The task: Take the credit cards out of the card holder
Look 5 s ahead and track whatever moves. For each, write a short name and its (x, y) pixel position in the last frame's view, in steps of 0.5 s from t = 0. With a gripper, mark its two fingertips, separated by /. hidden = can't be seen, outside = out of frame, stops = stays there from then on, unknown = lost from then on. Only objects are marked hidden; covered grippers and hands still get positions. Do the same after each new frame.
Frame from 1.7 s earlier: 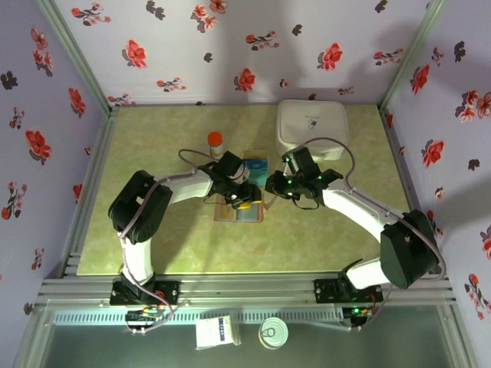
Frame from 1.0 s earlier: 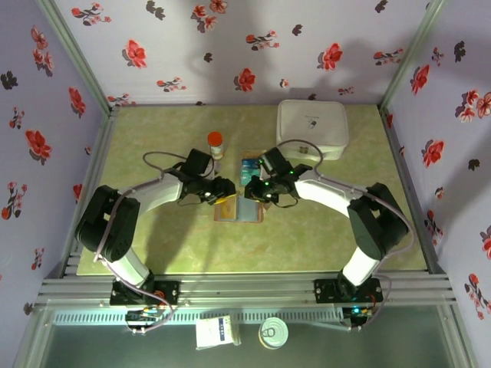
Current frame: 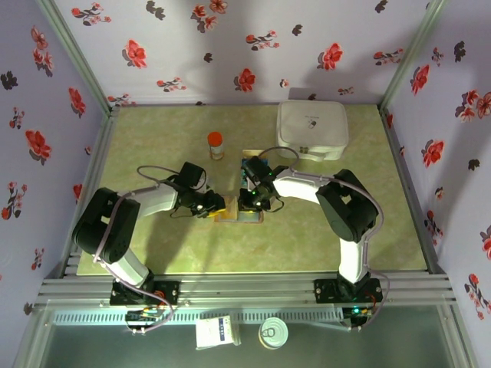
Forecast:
robot's left gripper: (220, 212)/(225, 209) (224, 198)/(227, 196) (225, 205)/(226, 205) stops
robot's right gripper: (242, 210)/(246, 210) (243, 209)/(247, 209) (235, 203)/(240, 204) (235, 201)/(240, 203) (247, 197)/(256, 199) (255, 206)/(263, 207) (250, 204)/(251, 204) (245, 202)/(245, 202) (246, 201)/(246, 201) (246, 204)/(246, 204) (256, 207)/(257, 207)

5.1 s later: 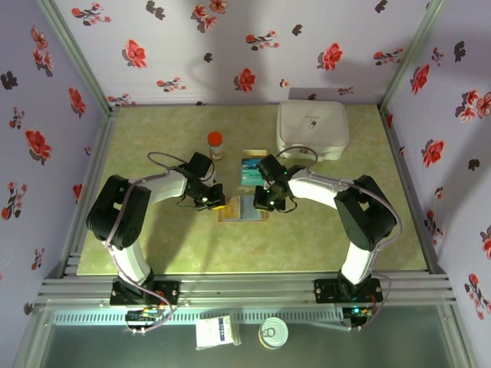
robot's right gripper: (259, 208)/(259, 208) (263, 210)/(268, 211) (252, 201)/(256, 201) (247, 211)/(249, 211) (248, 209)/(251, 210) (240, 205)/(243, 206) (237, 206)/(240, 207) (240, 208)/(245, 209) stops

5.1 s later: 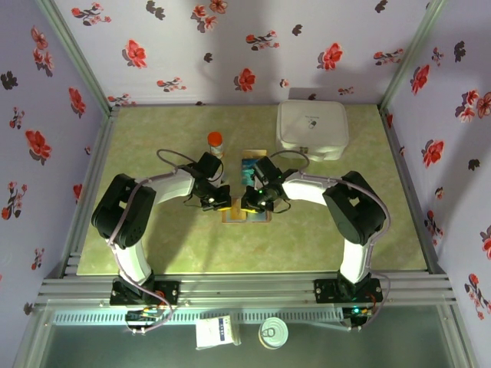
yellow credit card: (239, 209) (238, 208) (241, 208) (247, 207) (250, 202) (253, 193) (255, 183) (255, 168) (255, 153) stops
robot's right gripper: (243, 208)/(247, 209) (242, 207)/(245, 208) (244, 206)/(245, 206) (254, 204)/(255, 204) (250, 204)/(251, 205) (250, 205)/(250, 205) (260, 180)/(260, 180) (262, 159)/(262, 158) (257, 147)/(257, 147) stops

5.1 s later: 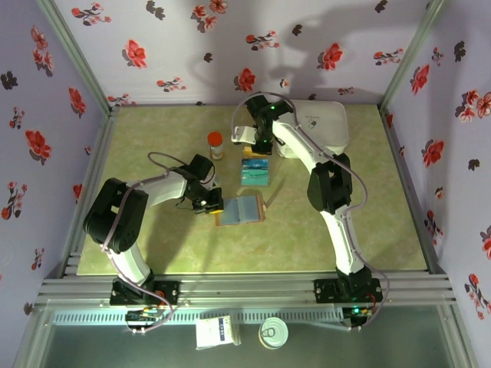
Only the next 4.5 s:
robot's left gripper: (221, 210)/(222, 210) (221, 209)/(221, 209) (218, 209)/(218, 209) (217, 213)/(217, 213) (216, 212)/(216, 212) (210, 208)/(216, 206) (164, 178)/(188, 169) (128, 183)/(155, 177) (136, 178)/(163, 176) (135, 172)/(161, 170)
robot's right gripper: (258, 151)/(258, 149) (261, 153)/(262, 148) (248, 165)/(251, 164) (233, 206)/(237, 206) (228, 214)/(231, 214) (230, 205)/(238, 205) (281, 171)/(308, 170) (331, 174)/(358, 177) (329, 171)/(355, 175) (329, 168)/(355, 172)

